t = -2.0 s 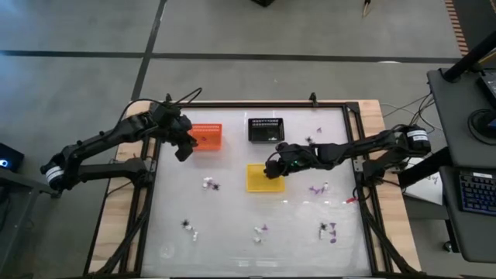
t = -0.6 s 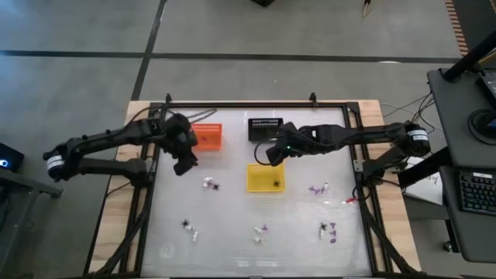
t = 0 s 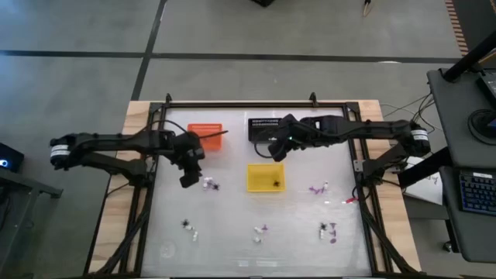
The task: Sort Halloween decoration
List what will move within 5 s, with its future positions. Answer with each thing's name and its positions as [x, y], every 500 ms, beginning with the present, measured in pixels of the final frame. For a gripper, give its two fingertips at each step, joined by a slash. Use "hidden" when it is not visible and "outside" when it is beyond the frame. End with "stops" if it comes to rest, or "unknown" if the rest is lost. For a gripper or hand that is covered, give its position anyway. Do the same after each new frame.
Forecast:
white ghost figure: [208, 180] hidden hidden hidden hidden hidden hidden [234, 162] hidden hidden hidden
robot's left gripper: [201, 171]/[202, 175] [206, 173]/[207, 177] [207, 176]/[208, 180] [207, 178]/[208, 181] [208, 179]/[208, 179] [224, 164]/[224, 164] [230, 143]/[230, 144] [230, 154]/[230, 155] [231, 158]/[232, 162] stops
robot's right gripper: [277, 142]/[280, 139] [279, 140]/[282, 137] [284, 141]/[287, 138] [285, 142]/[288, 138] [285, 142]/[288, 138] [285, 140]/[288, 137] [286, 136]/[289, 132] stops

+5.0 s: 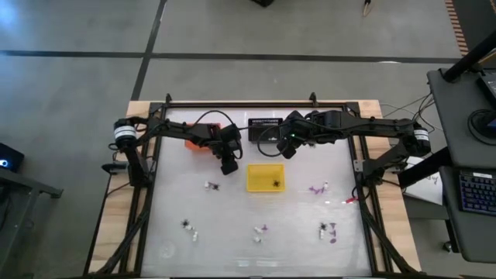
white ghost figure: hidden hidden [242, 153] [249, 135] [254, 130] stops
robot's left gripper: [232, 160]/[233, 161] [233, 161]/[233, 161] [238, 157]/[238, 157] [249, 134]/[249, 134] [253, 129]/[253, 129] [254, 128]/[255, 130] [253, 122]/[253, 126] [240, 113]/[239, 117] [230, 105]/[230, 109] stops
robot's right gripper: [289, 136]/[292, 133] [289, 136]/[292, 133] [289, 136]/[292, 133] [288, 136]/[292, 133] [288, 135]/[292, 133] [288, 135]/[292, 133] [294, 130]/[299, 128] [316, 127]/[320, 126] [314, 135]/[318, 134] [306, 134]/[310, 133] [303, 139]/[309, 138]

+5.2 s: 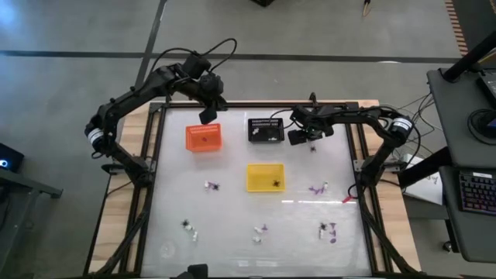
black toy spider: [309, 139] [309, 139] hidden hidden hidden hidden hidden [267, 186] stops
robot's left gripper: [226, 105]/[227, 109] [225, 107]/[225, 111] [218, 110]/[218, 114] [215, 108]/[215, 113] [214, 110]/[214, 114] [211, 113]/[211, 117] [207, 119]/[207, 123] [199, 148]/[199, 152] [197, 166]/[198, 169] [198, 177]/[200, 180] [206, 180]/[209, 182]
robot's right gripper: [305, 141]/[311, 140] [308, 140]/[308, 140] [300, 138]/[300, 138] [282, 153]/[282, 153] [275, 169]/[275, 169] [273, 181]/[274, 180] [267, 176]/[271, 173] [264, 156]/[269, 152] [264, 151]/[269, 147] stops

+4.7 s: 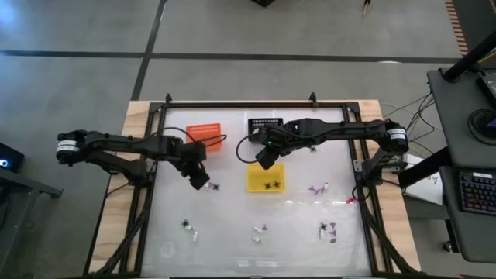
white ghost figure: [207, 184] hidden hidden hidden hidden hidden hidden hidden [239, 126] [250, 123] [257, 121]
robot's left gripper: [200, 178]/[202, 181] [207, 183]/[210, 185] [205, 184]/[208, 187] [204, 185]/[207, 188] [205, 187]/[205, 187] [210, 177]/[210, 178] [220, 155]/[220, 155] [230, 132]/[230, 132] [239, 120]/[239, 121] [248, 121]/[248, 121] [258, 118]/[258, 118]

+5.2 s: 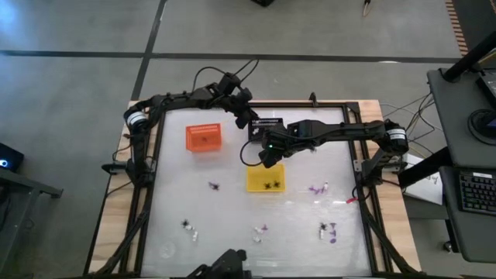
white ghost figure: [259, 122] hidden hidden hidden [268, 137] stops
robot's left gripper: [259, 118]/[259, 118] [257, 118]/[258, 120] [249, 122]/[249, 126] [235, 135]/[235, 139] [222, 140]/[222, 144] [216, 147]/[216, 152] [218, 154]/[218, 158] [221, 156]/[221, 161] [221, 156]/[222, 161] [218, 151]/[219, 156] [210, 138]/[212, 143]
robot's right gripper: [274, 153]/[279, 150] [274, 151]/[279, 148] [281, 153]/[286, 150] [308, 169]/[315, 166] [317, 187]/[324, 184] [316, 190]/[321, 186] [317, 191]/[321, 187] [316, 191]/[320, 189] [318, 190]/[319, 190] [310, 185]/[311, 184] [286, 164]/[286, 164]

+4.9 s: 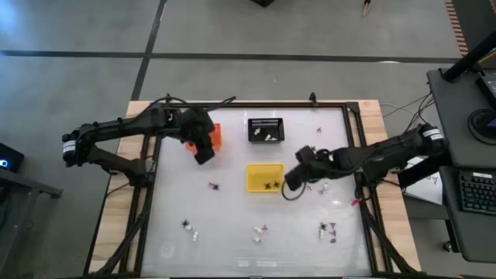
robot's left gripper: [211, 139]/[213, 144] [204, 129]/[206, 134] [194, 115]/[197, 119] [187, 108]/[190, 113] [186, 108]/[189, 113] [186, 109]/[189, 114] [186, 110]/[189, 115] [187, 116]/[189, 121] [189, 121]/[191, 126] stops
robot's right gripper: [291, 169]/[292, 169] [266, 150]/[267, 149] [239, 139]/[240, 139] [219, 132]/[220, 132] [213, 134]/[214, 133] [214, 138]/[215, 137] [215, 137]/[219, 134] [255, 133]/[260, 128] [282, 133]/[287, 129] [304, 143]/[310, 140] [309, 147]/[315, 145]

